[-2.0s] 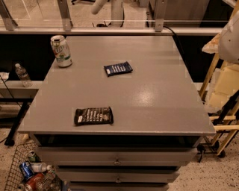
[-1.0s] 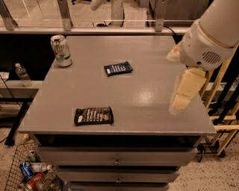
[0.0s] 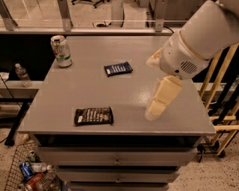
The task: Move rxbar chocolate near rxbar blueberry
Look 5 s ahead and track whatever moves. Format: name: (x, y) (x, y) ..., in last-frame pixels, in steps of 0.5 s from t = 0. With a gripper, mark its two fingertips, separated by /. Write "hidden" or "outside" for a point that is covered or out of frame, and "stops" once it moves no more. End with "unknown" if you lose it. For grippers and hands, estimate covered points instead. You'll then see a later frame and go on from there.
black chocolate rxbar: (94, 116) (94, 116) (94, 116) (94, 116) (94, 116) (94, 116) (94, 116) (94, 115) (94, 115) (96, 115) (104, 107)
robot gripper: (150, 118)/(147, 63) (131, 121)/(129, 68) (118, 126)/(118, 78) (110, 129)/(113, 81) (103, 131)/(107, 82) (99, 133)/(104, 85) (97, 135)/(102, 88) (96, 127)/(100, 96) (96, 119)/(98, 104) (97, 119)/(100, 104) (105, 112)/(108, 97)

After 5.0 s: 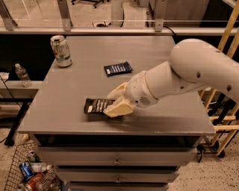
black chocolate rxbar: (104, 107) (117, 95) (118, 93) (125, 84) (129, 75) (132, 68) (133, 65) (133, 66) (133, 70) (134, 72) (134, 72)
robot gripper: (105, 112)/(108, 97) (118, 100)/(122, 85) (119, 98)/(123, 83) (125, 88)/(130, 75) (129, 79)/(134, 68) (132, 72)/(137, 61) (134, 69)/(139, 58) (132, 71)/(140, 57) (130, 77)/(145, 51) (131, 82)/(150, 49) (136, 85)/(154, 51)

